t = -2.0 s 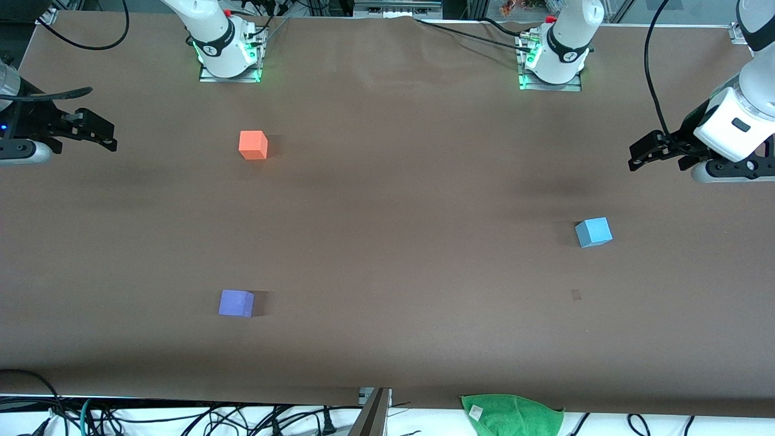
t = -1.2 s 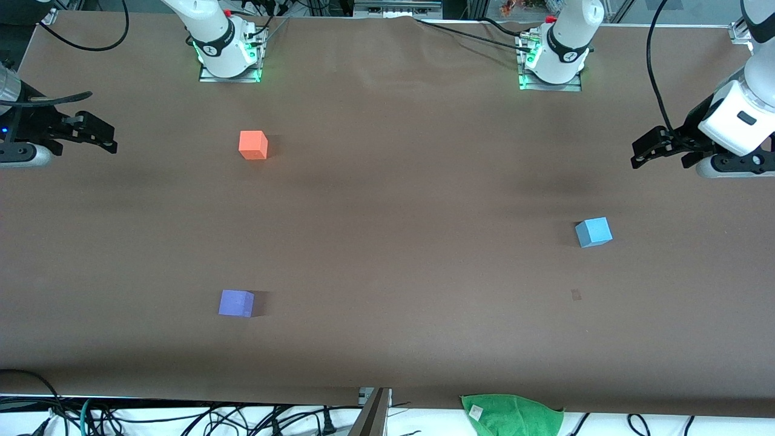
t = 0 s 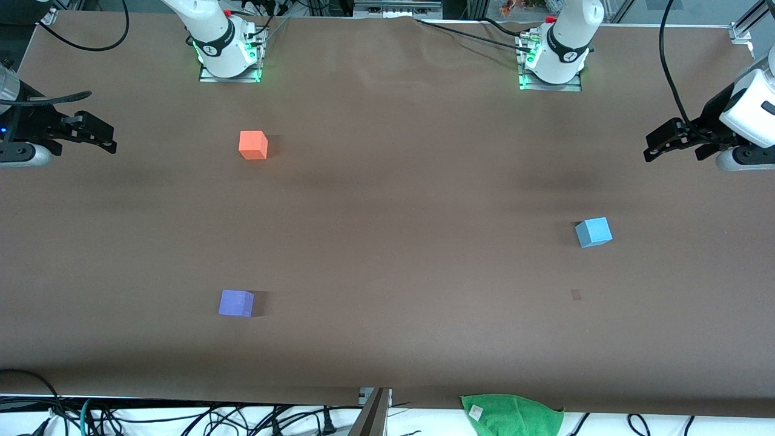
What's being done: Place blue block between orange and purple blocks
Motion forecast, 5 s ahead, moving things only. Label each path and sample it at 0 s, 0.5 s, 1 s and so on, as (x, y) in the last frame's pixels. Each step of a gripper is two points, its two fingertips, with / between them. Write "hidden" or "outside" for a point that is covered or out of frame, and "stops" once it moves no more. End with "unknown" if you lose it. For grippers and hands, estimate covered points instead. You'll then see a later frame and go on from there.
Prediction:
blue block: (593, 231) (593, 231) (593, 231) (593, 231) (593, 231) (593, 231) (594, 232) (591, 233) (564, 226) hidden hidden
robot's left gripper: (648, 157)/(695, 155) (646, 153)/(694, 150) (662, 167)/(705, 164) (631, 216)/(668, 212) (600, 234)/(632, 230) (583, 234)/(614, 231) (579, 237)/(600, 235) (586, 237)/(605, 236) (543, 226)/(564, 227) (427, 195)/(448, 196) (379, 191)/(397, 194)

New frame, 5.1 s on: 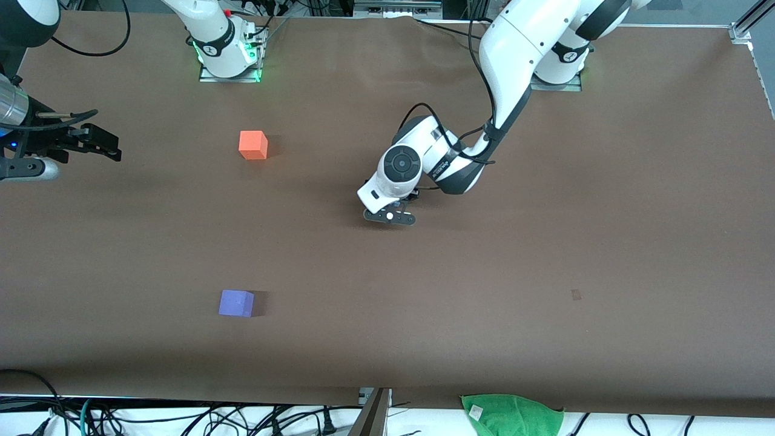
blue block: hidden hidden (390, 199) (390, 199) (390, 199) (390, 199) (390, 199) (390, 199) (390, 199) (372, 202) (325, 209)
robot's left gripper: (379, 194)/(398, 196) (374, 199)/(405, 202) (393, 185)/(429, 187) (470, 190)/(510, 192) (575, 217)/(616, 219) (631, 221)/(672, 224) (607, 191)/(649, 192) (632, 171)/(676, 170) (648, 145)/(693, 146) (673, 145)/(724, 148) (667, 152)/(718, 156)
robot's right gripper: (69, 158)/(117, 157) (86, 171)/(131, 170) (111, 183)/(154, 182) (203, 189)/(243, 195) (307, 201)/(341, 212) (353, 202)/(385, 213) (370, 202)/(401, 211) (372, 202)/(402, 210) (374, 200)/(403, 207) (380, 205)/(398, 210) (344, 214)/(364, 219)

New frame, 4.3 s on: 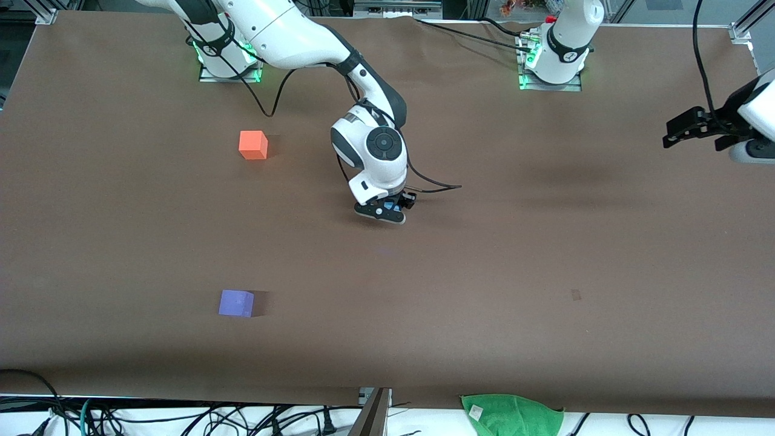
blue block: (390, 199) (343, 206) (296, 214) (249, 221) (245, 217) stops
robot's right gripper: (380, 204)/(399, 208) (370, 213)/(388, 218) (297, 219)/(318, 223) (234, 227)/(256, 227) (234, 223)/(253, 223) (235, 220)/(254, 220) (227, 221)/(258, 221) (197, 215)/(236, 216) (146, 199)/(192, 197) (114, 178)/(163, 175) (75, 144)/(127, 141)

